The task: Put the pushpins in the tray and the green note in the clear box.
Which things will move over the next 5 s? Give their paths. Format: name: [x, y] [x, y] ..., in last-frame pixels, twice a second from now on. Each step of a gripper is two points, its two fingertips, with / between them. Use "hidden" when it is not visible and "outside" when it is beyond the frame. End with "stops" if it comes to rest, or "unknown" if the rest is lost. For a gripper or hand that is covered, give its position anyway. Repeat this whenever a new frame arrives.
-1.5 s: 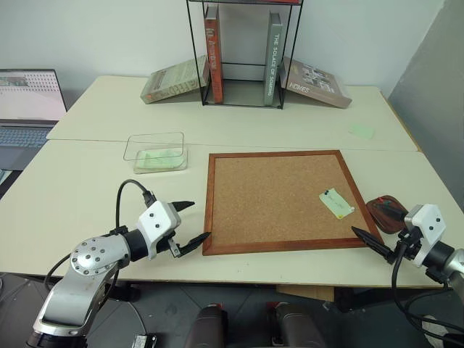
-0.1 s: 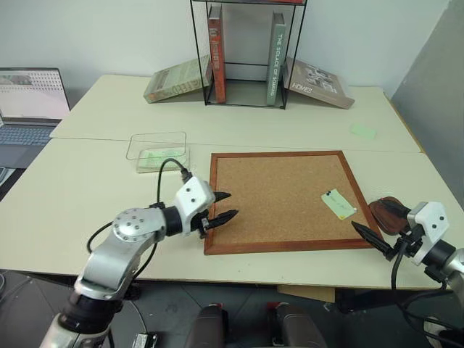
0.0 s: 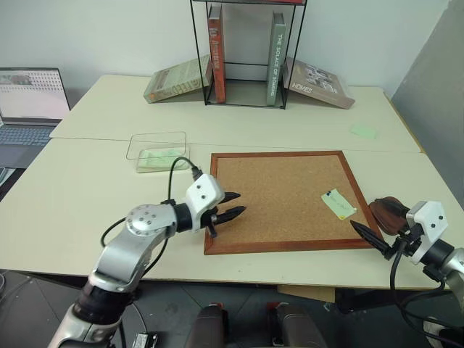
black pushpin: [328, 193] [329, 193] [329, 193] [330, 194] [328, 189] [326, 183] [368, 184] hidden hidden hidden hidden
left gripper: [241, 195]/[246, 207] [257, 198]/[261, 206] [273, 200]/[276, 205] [286, 202]/[289, 204] stops
right gripper: [350, 220]/[376, 199] [340, 212]/[361, 196] [330, 204]/[346, 193] [322, 197]/[333, 191] [323, 190]/[330, 186] [324, 183]/[327, 181] [366, 183]/[369, 181] [391, 216]/[394, 213] [381, 218]/[393, 210] [370, 214]/[381, 207] [357, 211]/[365, 207]

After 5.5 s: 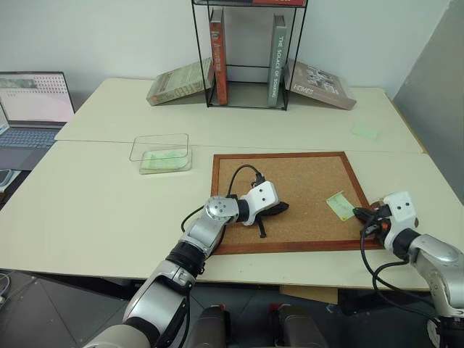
green note: [342, 207] [339, 207] [339, 207] [339, 207] [339, 207] [339, 207] [346, 208] [344, 197] [340, 181] [331, 174] [326, 169]
white pushpin: [355, 210] [362, 202] hidden [385, 210] [384, 209] hidden hidden hidden hidden hidden hidden
yellow pushpin: [344, 217] [344, 217] [344, 217] [344, 217] [344, 217] [344, 217] [344, 217] [344, 204] [339, 191] [330, 186] [323, 183]
left gripper: [287, 204]/[289, 207] [287, 204]/[289, 207] [287, 204]/[289, 207] [287, 204]/[289, 207] [287, 204]/[289, 207] [287, 204]/[289, 207] [287, 204]/[289, 207] [286, 204]/[289, 207] [293, 196]/[294, 202] [297, 172]/[308, 181] [308, 166]/[314, 167]
right gripper: [352, 211]/[355, 208] [360, 202]/[362, 199] [387, 208]/[390, 205] [382, 214]/[392, 204] [360, 207]/[378, 198] [339, 220]/[355, 210] [341, 216]/[344, 214] [341, 204]/[344, 202] [336, 191]/[338, 189] [328, 186]/[330, 183] [321, 183]/[323, 180]

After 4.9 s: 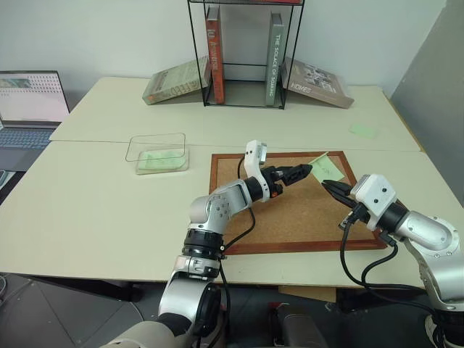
green note: [326, 169] [324, 168] [323, 168] [320, 167] [319, 165] [317, 163] [308, 158] [296, 149] [246, 129] [172, 134] [153, 136]
yellow pushpin: [324, 183] [321, 182] [320, 182] [318, 181] [343, 185] [368, 188] hidden hidden [376, 212] hidden hidden
left gripper: [307, 166]/[312, 167] [315, 166]/[320, 167] [318, 166]/[322, 167] [318, 167]/[320, 168] [318, 162]/[320, 164] [317, 158]/[319, 160] [308, 152]/[310, 154] [296, 145]/[298, 146] [246, 124]/[248, 126] [173, 129]/[175, 131] [150, 129]/[160, 131]
right gripper: [321, 183]/[323, 181] [319, 183]/[320, 180] [318, 183]/[320, 180] [316, 183]/[318, 180] [341, 185]/[343, 183] [366, 188]/[369, 186] [385, 211]/[390, 207] [366, 207]/[380, 194] [318, 174]/[341, 152] [254, 184]/[269, 161] [239, 186]/[253, 162]

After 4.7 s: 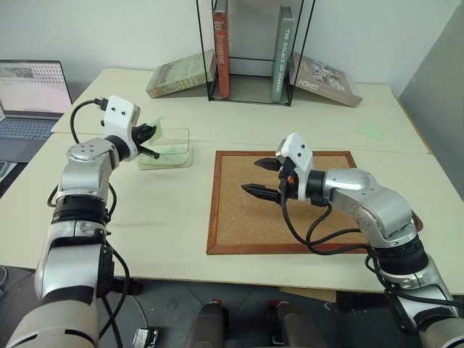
green note: [153, 132] [153, 139] [154, 145] [154, 143] [155, 147] [158, 149] [159, 151] [159, 149] [163, 151] [166, 152] [172, 150]
left gripper: [154, 126]/[157, 128] [148, 130]/[163, 133] [141, 132]/[167, 136] [135, 127]/[161, 130] [142, 126]/[170, 130] [142, 132]/[170, 134] [137, 141]/[165, 142] [143, 136]/[173, 137] [146, 138]/[175, 141] [150, 141]/[177, 145] [150, 134]/[179, 136]
right gripper: [241, 186]/[254, 163] [238, 186]/[252, 162] [236, 184]/[250, 160] [236, 181]/[251, 157] [241, 179]/[257, 155] [249, 180]/[264, 156] [251, 181]/[265, 157] [250, 181]/[265, 156] [249, 179]/[264, 154] stops

